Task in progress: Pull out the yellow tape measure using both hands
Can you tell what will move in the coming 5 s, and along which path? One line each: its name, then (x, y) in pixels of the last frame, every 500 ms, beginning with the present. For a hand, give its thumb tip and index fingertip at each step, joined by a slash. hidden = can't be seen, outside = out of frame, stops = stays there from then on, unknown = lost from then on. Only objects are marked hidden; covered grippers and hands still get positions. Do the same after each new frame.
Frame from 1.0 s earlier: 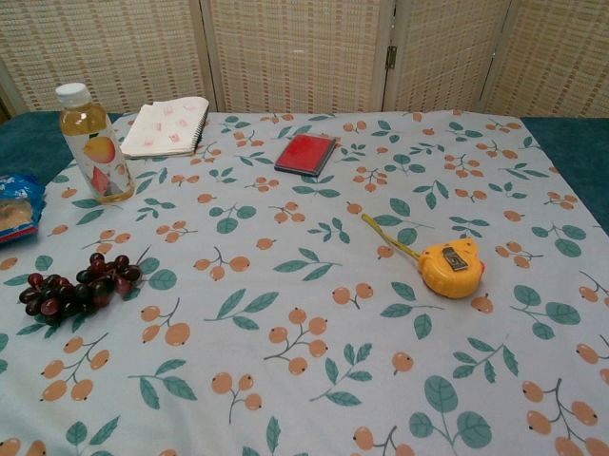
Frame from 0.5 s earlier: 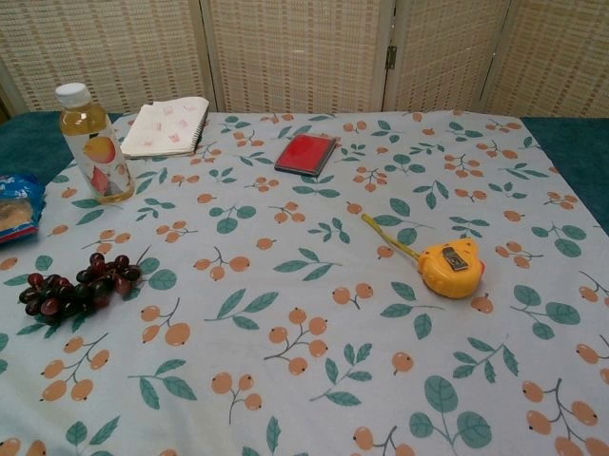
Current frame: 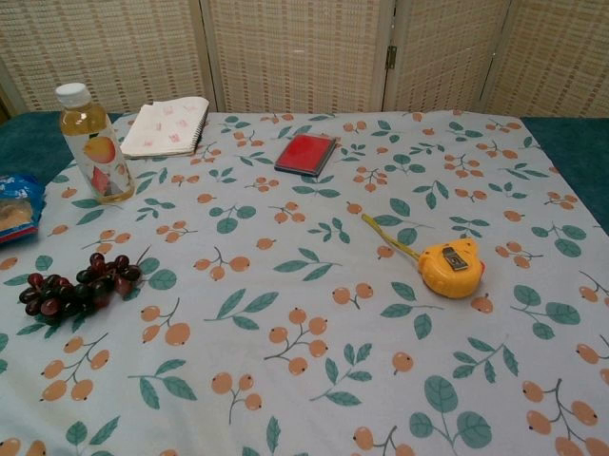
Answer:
yellow tape measure: (451, 269) (451, 269) (451, 269) (451, 274) (455, 299) (431, 308) (431, 308) (423, 297) (414, 277) (411, 268) (404, 246)
right robot hand: outside (552, 242)/(499, 177) (495, 252)/(450, 197) (491, 273)/(443, 219) (528, 338)/(462, 269) (515, 326)/(442, 251) (489, 311)/(422, 228) (441, 321)/(378, 238) (424, 303)/(369, 235) (421, 293)/(376, 243) (408, 270)/(377, 227)

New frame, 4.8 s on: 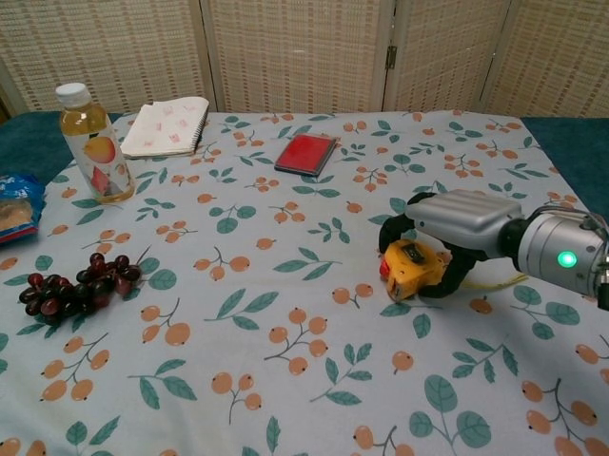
yellow tape measure: (412, 268) (392, 212) (341, 162) (288, 149) (268, 159) (265, 168) (264, 175) (270, 180) (273, 180) (277, 179) (322, 176)
left robot hand: outside (26, 159)/(50, 48) (120, 139)/(141, 23) (235, 137)/(261, 4) (270, 152)/(304, 14) (267, 165)/(305, 33) (265, 167)/(301, 47) (256, 155)/(287, 54) (249, 143)/(268, 98) (243, 131)/(251, 133) (205, 116)/(214, 115)
right robot hand: (420, 292)/(383, 251) (390, 237)/(368, 190) (332, 183)/(333, 131) (275, 165)/(288, 114) (254, 176)/(266, 125) (250, 187)/(260, 134) (250, 195)/(258, 143) (258, 199)/(265, 148) (261, 199)/(268, 148) (266, 198)/(272, 148) (312, 197)/(313, 147)

